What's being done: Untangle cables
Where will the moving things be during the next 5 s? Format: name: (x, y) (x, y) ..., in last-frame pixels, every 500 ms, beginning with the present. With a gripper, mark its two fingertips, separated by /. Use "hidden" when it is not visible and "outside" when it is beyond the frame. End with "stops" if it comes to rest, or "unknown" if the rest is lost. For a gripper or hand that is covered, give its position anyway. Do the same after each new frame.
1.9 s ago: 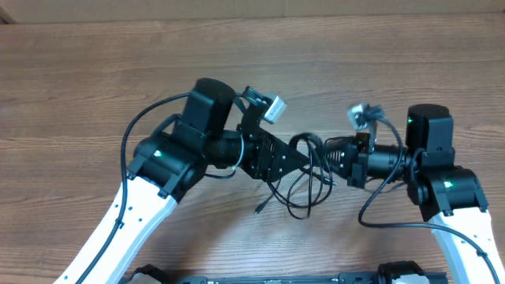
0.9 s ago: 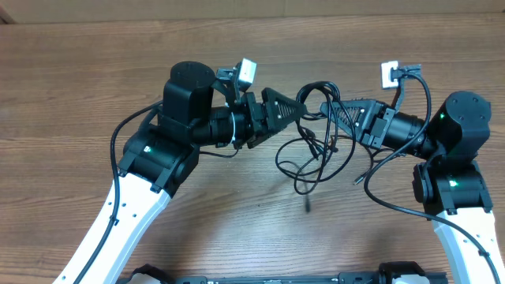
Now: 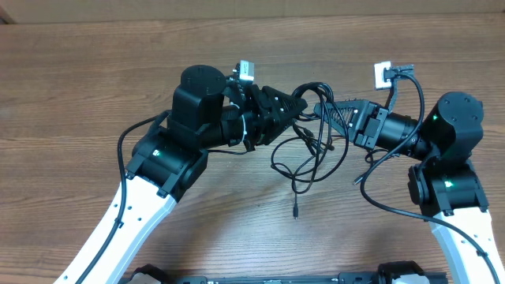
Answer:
long black cable with small silver plugs: (327, 138) (318, 141) (309, 144) (300, 155) (298, 160) (301, 159) (299, 162) (296, 166) (300, 167) (297, 166) (301, 164)
black cable with black plugs: (309, 140) (298, 143) (287, 145) (275, 159) (273, 164) (278, 164) (275, 165) (271, 167) (276, 170) (272, 169) (278, 167)
black cable with large silver USB plug: (307, 142) (294, 143) (281, 144) (267, 158) (264, 164) (268, 164) (264, 169) (260, 175) (266, 179) (262, 181) (266, 177)
robot's left gripper: (299, 114)/(305, 104) (301, 111)/(305, 106) (293, 104)/(293, 104) (267, 133)/(268, 133) (285, 138)/(286, 138) (288, 137)/(289, 137) (275, 135)/(275, 135) (279, 140)/(279, 140) (283, 144)/(284, 144) (250, 142)/(250, 141) (284, 143)/(284, 143)
robot's right gripper: (316, 107)/(316, 107) (309, 112)/(309, 112) (302, 133)/(310, 133) (303, 133)/(314, 129) (303, 149)/(310, 139) (307, 145)/(307, 145) (327, 139)/(327, 139) (302, 153)/(312, 142) (305, 150)/(305, 150) (309, 141)/(320, 138) (303, 156)/(308, 148)

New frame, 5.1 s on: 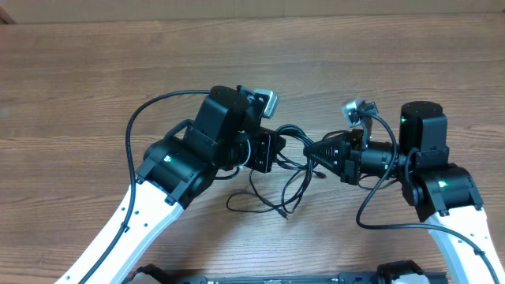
long black cable with small silver plugs: (304, 163) (299, 167) (303, 167) (304, 167) (300, 167) (305, 171) (308, 168) (303, 169) (308, 173) stops
black cable with black plugs: (281, 167) (270, 168) (279, 172) (279, 173) (266, 169) (276, 176) (281, 173) (271, 170) (283, 176) (290, 178) (276, 174)
black cable with large silver USB plug: (269, 176) (262, 180) (269, 182) (268, 184) (259, 184) (265, 190) (272, 191) (266, 191) (273, 196) (277, 198) (272, 198)
robot's left gripper: (283, 142)/(283, 142) (255, 146)/(255, 146) (279, 152)/(280, 152) (274, 151)/(275, 151) (239, 146)/(240, 146) (269, 161)/(269, 161) (272, 151)/(273, 152) (253, 151)/(253, 151) (275, 159)/(275, 159) (285, 164)/(285, 164) (243, 157)/(243, 157)
robot's right gripper: (306, 150)/(307, 149) (324, 138)/(324, 138) (299, 162)/(316, 145) (309, 151)/(309, 151) (316, 146)/(327, 146) (300, 166)/(318, 148) (312, 152)/(313, 152) (327, 152)/(349, 158) (305, 176)/(314, 165) (311, 185)/(318, 175) (319, 163)/(324, 161)

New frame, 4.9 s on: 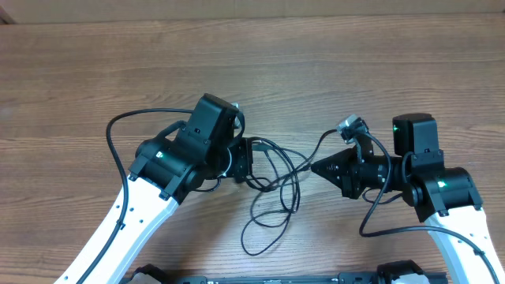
long black cable with small silver plugs: (306, 174) (311, 174) (302, 142) (299, 137) (304, 161) (304, 164) (304, 164) (304, 156) (304, 146) (363, 127) (438, 138)
black cable with black plugs: (272, 174) (287, 175) (266, 127) (252, 115) (249, 140) stops
black cable with large silver USB plug: (269, 197) (279, 200) (263, 149) (252, 134) (249, 157) stops
robot's left gripper: (249, 158)/(250, 158) (280, 160)/(281, 160) (236, 152)/(236, 152) (181, 64)/(233, 64) (174, 142)/(223, 152) (133, 138)/(180, 137) (163, 140)/(201, 140) stops
robot's right gripper: (314, 169)/(314, 169) (306, 179)/(321, 161) (304, 182)/(325, 159) (311, 176)/(340, 164) (302, 169)/(325, 162) (284, 137)/(309, 153) (277, 126)/(299, 148) (276, 149)/(278, 152) (277, 109)/(277, 109) (390, 3)/(390, 3) outside

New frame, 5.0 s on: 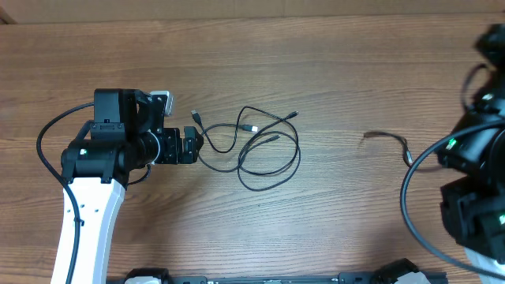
long black cable with small silver plugs: (438, 138) (450, 170) (458, 188) (459, 185) stops
black cable with black plugs: (249, 140) (249, 140) (249, 140) (249, 140) (249, 140) (249, 140) (249, 140) (249, 140) (249, 140) (250, 142) (269, 125)
robot's right gripper: outside outside outside outside (482, 115)/(500, 151) (377, 98)/(400, 120) (268, 109)/(296, 118) (228, 125)/(259, 130) (222, 138)/(245, 142) (226, 139)/(233, 140) (274, 113)/(274, 113)

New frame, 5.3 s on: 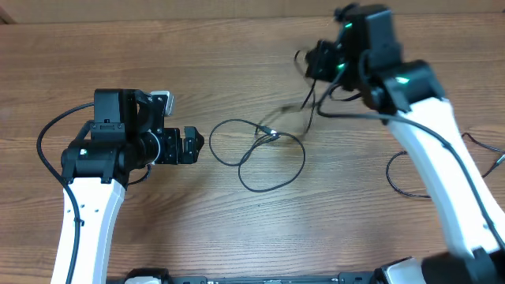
black cable with black plugs: (296, 99) (335, 71) (387, 106) (440, 141) (475, 167) (462, 153) (476, 142) (476, 130) (462, 122) stops
black cable with large silver USB plug: (257, 154) (267, 154) (284, 153) (302, 152) (316, 151) stops
robot's right gripper: (314, 51)/(314, 51) outside outside outside outside outside outside outside (485, 64)/(502, 89) (397, 79)/(427, 96) (339, 137)/(371, 146)

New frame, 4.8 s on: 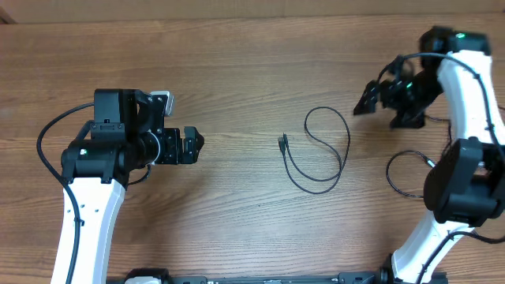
black cable with large silver USB plug: (316, 151) (316, 151) (304, 152) (291, 153) (323, 135) (386, 105) (448, 74) (459, 70) (434, 85) stops
robot's right gripper: (356, 115)/(389, 126) (324, 152)/(355, 159) (307, 147)/(332, 153) (304, 158)/(305, 158) (304, 153)/(304, 153) (344, 37)/(344, 37) outside outside (473, 40)/(496, 77) (390, 60)/(421, 89) (370, 59)/(403, 85)

